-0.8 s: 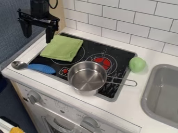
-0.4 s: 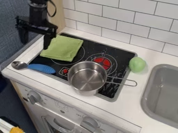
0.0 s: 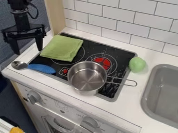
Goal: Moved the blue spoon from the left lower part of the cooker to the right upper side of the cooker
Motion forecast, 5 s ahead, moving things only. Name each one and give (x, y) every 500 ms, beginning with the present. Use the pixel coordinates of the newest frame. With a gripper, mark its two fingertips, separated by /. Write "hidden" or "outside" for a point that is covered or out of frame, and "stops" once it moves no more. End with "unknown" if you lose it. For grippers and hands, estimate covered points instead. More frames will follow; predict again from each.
blue-handled spoon: (34, 67) (34, 67) (34, 67) (34, 67) (34, 67) (35, 66) (34, 54) (58, 37) (95, 37) (100, 43) (103, 49)
black robot gripper: (18, 54)/(40, 51) (21, 60)/(38, 52) (25, 67)/(38, 56) (29, 72)/(41, 61) (31, 72)/(40, 63) (33, 71)/(39, 64) (33, 59)/(38, 53) (57, 42)/(62, 36) (94, 42)/(99, 36) (99, 48)/(104, 42) (102, 54)/(107, 48)

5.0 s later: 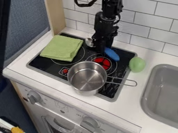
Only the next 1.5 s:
blue-handled spoon: (103, 49) (106, 51) stops
black robot gripper: (102, 54)/(107, 48) (104, 53)/(111, 48) (100, 44)/(112, 40) (95, 34)/(112, 32)

